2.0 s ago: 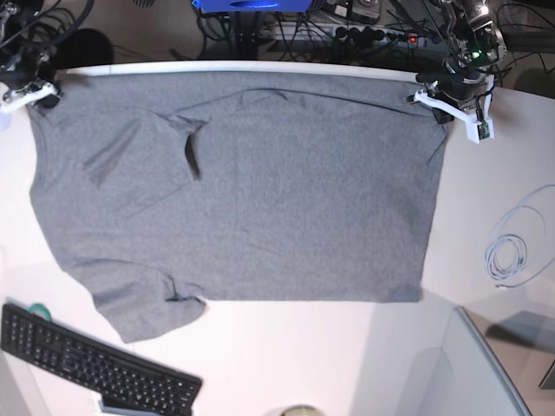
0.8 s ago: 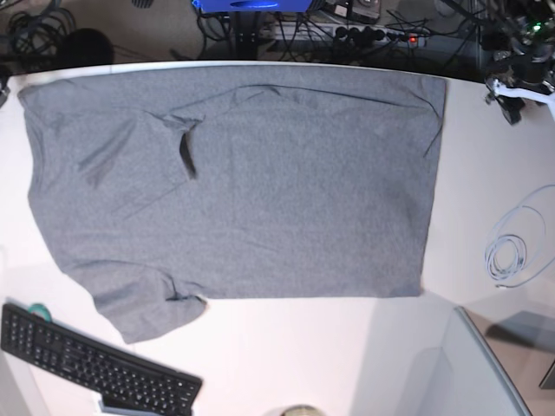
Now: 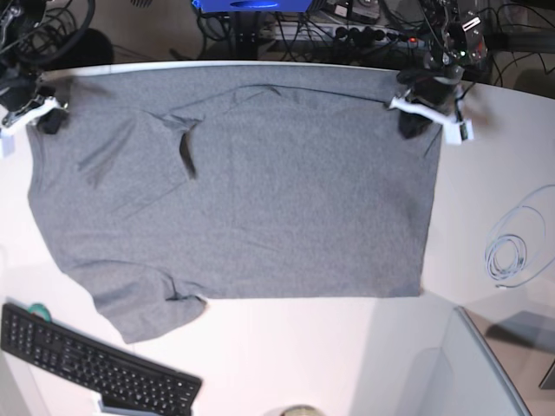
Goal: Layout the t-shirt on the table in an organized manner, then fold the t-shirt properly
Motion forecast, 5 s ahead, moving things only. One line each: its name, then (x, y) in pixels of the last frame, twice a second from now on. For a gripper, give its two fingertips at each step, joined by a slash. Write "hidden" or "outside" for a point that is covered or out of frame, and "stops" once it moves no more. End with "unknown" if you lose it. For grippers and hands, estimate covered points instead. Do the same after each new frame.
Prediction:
robot's left gripper: (405, 136)/(405, 136) (439, 140)/(439, 140) (448, 127)/(447, 127) (538, 72)/(538, 72) (536, 69)/(536, 69) (535, 72)/(535, 72) (535, 72)/(535, 72) (526, 59)/(526, 59) (517, 66)/(517, 66) (520, 87)/(520, 87) (438, 129)/(438, 129)
robot's right gripper: (50, 136)/(49, 136) (58, 116)/(57, 116) (76, 149)/(75, 149) (204, 166)/(170, 180) (197, 164)/(179, 169) (182, 188)/(181, 188) (199, 174)/(173, 179) (186, 184)/(185, 184) (159, 195)/(158, 195) (173, 196)/(148, 194) (53, 161)/(53, 161)

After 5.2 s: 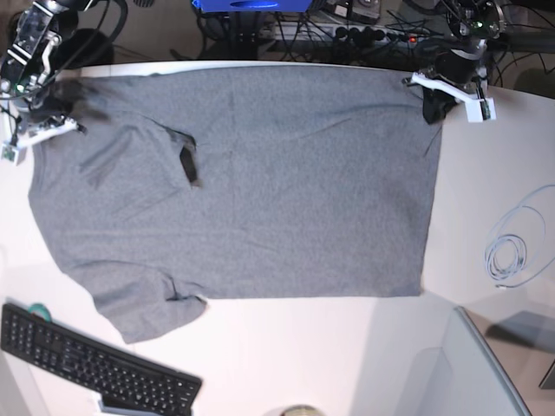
robot's left gripper: (428, 121)/(428, 121) (429, 118)/(429, 118) (451, 154)/(451, 154) (441, 161)/(428, 163) (430, 158)/(417, 160) (415, 159)/(402, 161) (410, 161)/(410, 161) (430, 156)/(430, 157) (442, 161)/(425, 164) (421, 163)/(404, 164) (416, 157)/(401, 159)
robot's right gripper: (47, 138)/(46, 137) (30, 122)/(29, 122) (34, 142)/(33, 142) (46, 146)/(45, 146) (46, 146)/(45, 146) (46, 146)/(45, 146) (46, 146)/(45, 146) (61, 134)/(60, 133) stops

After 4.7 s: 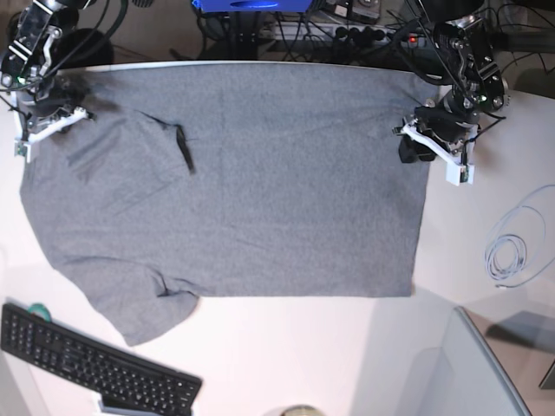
robot's left gripper: (419, 158)/(403, 159) (415, 157)/(403, 158) (430, 159)/(429, 159) (436, 156)/(434, 156) (440, 161)/(439, 161) (464, 171)/(436, 177) (441, 132)/(441, 132) (437, 108)/(437, 108) (444, 86)/(444, 86) (431, 122)/(431, 122) (441, 101)/(441, 101)

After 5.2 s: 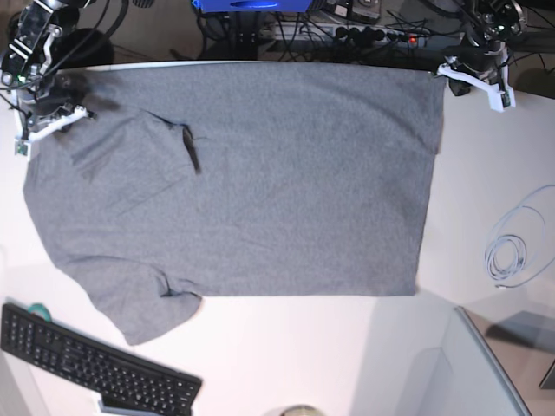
robot's left gripper: (456, 94)/(456, 94) (417, 127)/(417, 127) (435, 113)/(435, 113) (473, 180)/(472, 180) (478, 155)/(477, 155) (476, 155)/(476, 155) (475, 163)/(474, 163) (475, 163)/(474, 163) (478, 162)/(477, 162) (478, 154)/(478, 154) (478, 155)/(478, 156)
robot's right gripper: (62, 132)/(61, 132) (55, 150)/(54, 150) (62, 133)/(61, 132) (31, 254)/(14, 244) (44, 249)/(27, 234) (49, 243)/(48, 242) (66, 227)/(65, 227) (91, 188)/(85, 188) (91, 267)/(66, 260) (86, 251)/(64, 239) (94, 248)/(80, 240)

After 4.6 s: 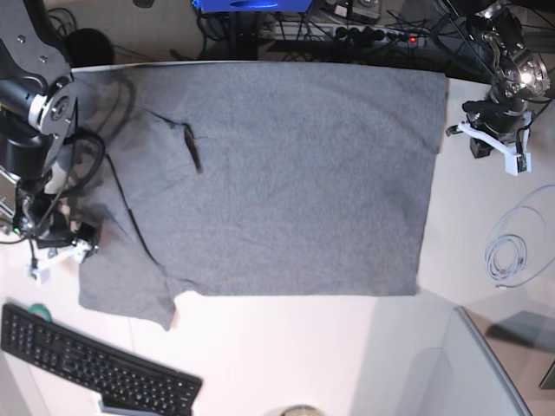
grey t-shirt: (237, 184) (237, 184) (236, 183) (235, 182) (235, 181) (236, 176) stops
robot's left gripper: (478, 154)/(478, 154) (478, 156)/(478, 156) (459, 197)/(457, 198) (431, 232)/(400, 242) (411, 228)/(410, 229) (428, 216)/(426, 216) (430, 180)/(429, 180) (462, 198)/(430, 202) (454, 220)/(428, 233) (444, 229)/(420, 243) (423, 236)/(422, 237)
robot's right gripper: (90, 253)/(69, 241) (92, 245)/(83, 240) (87, 238)/(87, 237) (72, 253)/(71, 253) (72, 254)/(71, 254) (86, 253)/(85, 253) (94, 252)/(93, 252) stops

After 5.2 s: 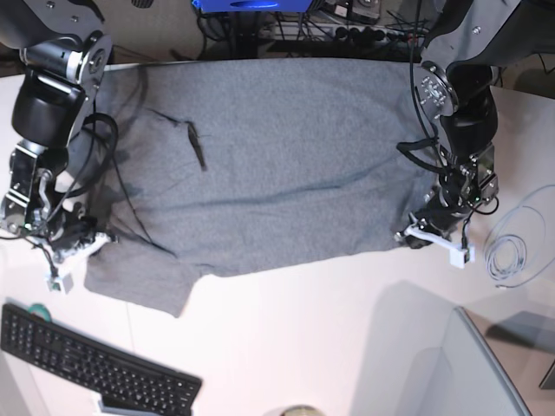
grey t-shirt: (237, 172) (238, 177) (237, 181) (238, 183) (236, 185) (236, 185) (233, 178) (231, 168) (231, 159) (231, 155) (231, 153)
robot's left gripper: (412, 244)/(411, 244) (410, 287)/(409, 288) (411, 292)/(410, 293) (413, 302)/(412, 302) (401, 312)/(400, 313) (403, 299)/(402, 299) (415, 261)/(413, 261) (415, 231)/(413, 230) (442, 237)/(441, 237) (436, 207)/(435, 207) (419, 195)/(418, 195)
robot's right gripper: (94, 255)/(94, 255) (99, 289)/(99, 289) (75, 295)/(74, 295) (88, 280)/(87, 280) (79, 290)/(78, 290) (79, 274)/(78, 274) (84, 277)/(83, 277) (88, 263)/(88, 264) (68, 269)/(67, 269) (67, 244)/(66, 245) (76, 244)/(58, 254)

